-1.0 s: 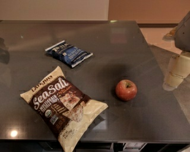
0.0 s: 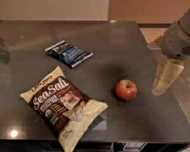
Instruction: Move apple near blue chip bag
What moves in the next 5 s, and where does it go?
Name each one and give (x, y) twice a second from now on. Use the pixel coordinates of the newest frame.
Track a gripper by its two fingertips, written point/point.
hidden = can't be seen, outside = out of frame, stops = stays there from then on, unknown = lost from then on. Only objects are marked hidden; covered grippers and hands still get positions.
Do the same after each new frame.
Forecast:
red apple: (126, 90) (126, 90) (126, 90) (126, 90) (126, 90) (125, 89) (120, 81) (113, 71) (104, 62) (99, 58) (97, 56)
robot gripper: (149, 46)/(156, 94) (134, 57)/(144, 102) (123, 66)/(134, 110) (122, 69)/(133, 113) (121, 74)/(130, 110) (120, 80)/(126, 102) (115, 72)/(121, 92) (108, 63)/(113, 81) (100, 55)/(104, 71) (96, 51)/(99, 66) (95, 49)/(97, 64)

